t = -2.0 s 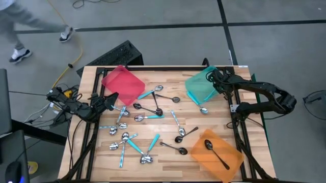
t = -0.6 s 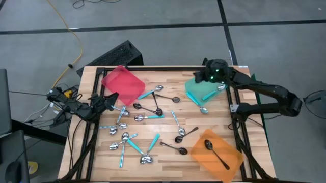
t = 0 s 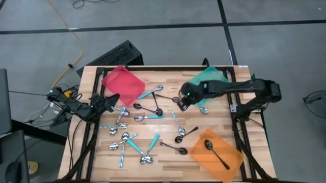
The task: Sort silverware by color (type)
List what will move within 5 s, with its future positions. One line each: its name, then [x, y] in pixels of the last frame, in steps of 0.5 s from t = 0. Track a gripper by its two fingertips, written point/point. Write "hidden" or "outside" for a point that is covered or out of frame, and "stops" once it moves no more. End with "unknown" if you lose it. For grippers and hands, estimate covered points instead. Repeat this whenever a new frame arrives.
spoon with patterned light blue handle: [178, 124] [178, 124] hidden hidden [177, 124] [170, 120] [153, 98] [140, 79] [131, 71] [126, 76] [128, 81]
robot's left gripper: [119, 95]/[120, 96] [119, 95]/[120, 96] [119, 95]/[120, 96] [121, 98]/[122, 99] [121, 98]/[122, 99] [121, 98]/[122, 99] [123, 100]/[122, 101] [121, 98]/[121, 98] stops
robot's right gripper: [182, 103]/[184, 101] [178, 119]/[184, 115] [176, 125]/[181, 120] [178, 130]/[182, 126] [180, 128]/[180, 128] [173, 124]/[173, 124] [154, 105]/[154, 104] [141, 78]/[141, 78] [131, 74]/[131, 74] [127, 80]/[127, 79] [129, 84]/[130, 83]

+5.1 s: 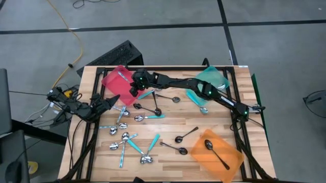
robot's left gripper: [119, 96]/[119, 95] [119, 96]/[120, 96] [119, 96]/[120, 95] [119, 96]/[120, 95] [119, 96]/[120, 95] [119, 96]/[119, 95] [119, 96]/[119, 95] [120, 96]/[120, 96] [124, 104]/[124, 105] [123, 113]/[123, 113] [123, 123]/[125, 124]
robot's right gripper: [130, 84]/[131, 84] [131, 83]/[132, 83] [133, 85]/[134, 85] [134, 86]/[134, 85] [134, 85]/[135, 84] [134, 86]/[134, 84] [131, 85]/[132, 84] [131, 77]/[131, 75] [135, 81]/[136, 79] [145, 79]/[145, 78] [153, 69]/[153, 68]

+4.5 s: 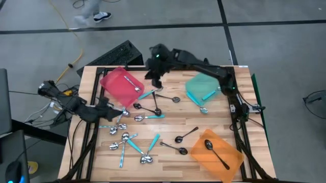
spoon with patterned light blue handle: [118, 121] [118, 121] [118, 121] [118, 121] [118, 121] [121, 118] [124, 111] [127, 105] [127, 94] [129, 88] [132, 87]
spoon with patterned light blue handle: [114, 127] [114, 127] [114, 127] [114, 127] [114, 127] hidden hidden hidden [109, 123] stops
robot's left gripper: [123, 113]/[123, 113] [123, 123]/[125, 124] [115, 116]/[120, 118] [116, 117]/[121, 119] [118, 118]/[123, 121] [121, 119]/[121, 119] [126, 110]/[126, 110] [130, 103]/[131, 103] [128, 90]/[129, 91] [130, 85]/[130, 86] [134, 85]/[134, 85]
robot's right gripper: [145, 79]/[145, 78] [153, 69]/[153, 68] [155, 70]/[155, 68] [155, 70]/[155, 68] [156, 71]/[157, 70] [157, 72]/[157, 70] [155, 75]/[156, 73] [155, 75]/[155, 74] [148, 77]/[147, 75] [143, 81]/[141, 77] [133, 88]/[131, 80]

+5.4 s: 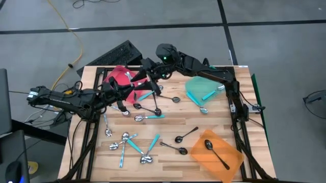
spoon with patterned light blue handle: [132, 87] [132, 87] [133, 87] [132, 87] [134, 85] [135, 68] [134, 67] [133, 74] [132, 79] stops
robot's left gripper: [134, 86]/[134, 87] [134, 86]/[134, 86] [135, 87]/[135, 87] [134, 86]/[135, 87] [135, 90]/[137, 94] [133, 107]/[135, 109] [129, 109]/[130, 112] [124, 105]/[126, 108] [124, 105]/[126, 107] stops
robot's right gripper: [135, 87]/[132, 80] [135, 84]/[133, 77] [130, 91]/[128, 83] [130, 84]/[129, 82] [131, 81]/[131, 80] [133, 69]/[134, 68] [131, 65]/[131, 64] [127, 70]/[128, 69] [129, 80]/[129, 79] stops

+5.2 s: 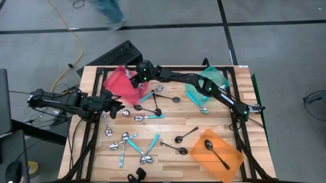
spoon with teal handle: [149, 117] [149, 117] [149, 117] [149, 117] [149, 117] [149, 117] [149, 117] [149, 117] [149, 117] [148, 114] [149, 97]
black spoon: [156, 104] [156, 104] [156, 104] [156, 104] [156, 104] [156, 104] [156, 104] [156, 104] [156, 103] [156, 99] [158, 95]
robot's left gripper: [122, 103]/[124, 106] [122, 103]/[124, 106] [122, 103]/[124, 106] [127, 114]/[128, 118] [141, 110]/[142, 114] [149, 109]/[150, 115] [148, 110]/[148, 117] [147, 115]/[147, 121] [145, 119]/[145, 120] [147, 115]/[147, 115] [147, 100]/[148, 100]
robot's right gripper: [131, 79]/[131, 78] [130, 77]/[131, 76] [129, 77]/[130, 76] [138, 46]/[139, 44] [173, 35]/[174, 32] [190, 41]/[191, 38] [192, 44]/[193, 41] [187, 47]/[188, 44] [187, 48]/[188, 45] [189, 48]/[190, 45] [197, 45]/[198, 42]

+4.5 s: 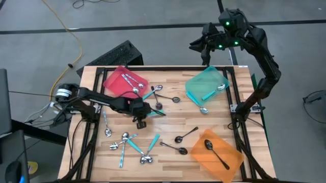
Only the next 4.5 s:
spoon with teal handle: [148, 114] [149, 97] [139, 78] [129, 65] [132, 65] [134, 65] [134, 67] [136, 69] [138, 66] [139, 64]
robot's left gripper: [147, 115]/[147, 115] [147, 100]/[148, 100] [137, 71]/[137, 71] [131, 68]/[131, 68] [135, 68]/[135, 68] [136, 68]/[136, 68] [137, 69]/[137, 70] [138, 71]/[138, 72] [138, 72]/[139, 72] [139, 71]/[140, 77]
robot's right gripper: [189, 48]/[190, 45] [197, 45]/[198, 42] [176, 52]/[176, 48] [145, 66]/[145, 59] [136, 72]/[134, 61] [134, 69]/[134, 59] [133, 74]/[132, 64] [132, 73]/[132, 66] [133, 70]/[133, 69] [139, 62]/[139, 60]

